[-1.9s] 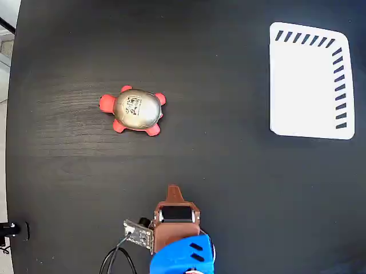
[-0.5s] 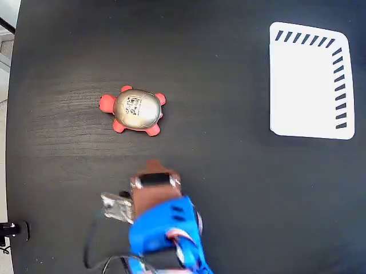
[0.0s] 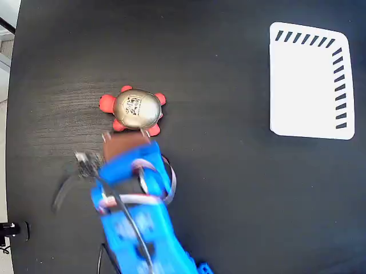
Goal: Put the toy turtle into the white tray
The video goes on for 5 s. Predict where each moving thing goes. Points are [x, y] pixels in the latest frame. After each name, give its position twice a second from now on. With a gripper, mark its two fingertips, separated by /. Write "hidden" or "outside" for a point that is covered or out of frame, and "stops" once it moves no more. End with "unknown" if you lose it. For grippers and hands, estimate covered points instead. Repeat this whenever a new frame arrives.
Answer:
red toy turtle with gold shell: [134, 110] [134, 110] [134, 110] [134, 109] [135, 108] [153, 85] [208, 61] [278, 70] [327, 82] [318, 77] [305, 74]
brown gripper on blue arm: [129, 143]/[130, 147] [126, 116]/[127, 138] [132, 78]/[129, 130] [140, 79]/[133, 129] [144, 86]/[135, 129] [164, 65]/[154, 107] [226, 40]/[209, 87] [298, 54]/[276, 93] [347, 71]/[322, 101] [335, 65]/[313, 95] [322, 63]/[302, 93]

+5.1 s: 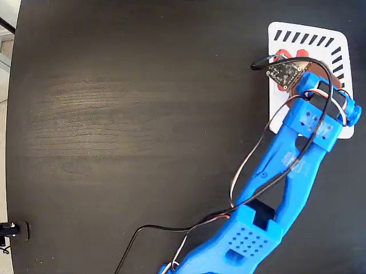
brown gripper on blue arm: [320, 62]/[301, 93] [319, 63]/[299, 94] [320, 63]/[300, 94] [328, 62]/[304, 95] [329, 62]/[303, 96] [321, 70]/[301, 97] [320, 76]/[309, 95] [285, 72]/[281, 81] [196, 103]/[196, 110] [172, 155]/[172, 160] [170, 173]/[170, 177]

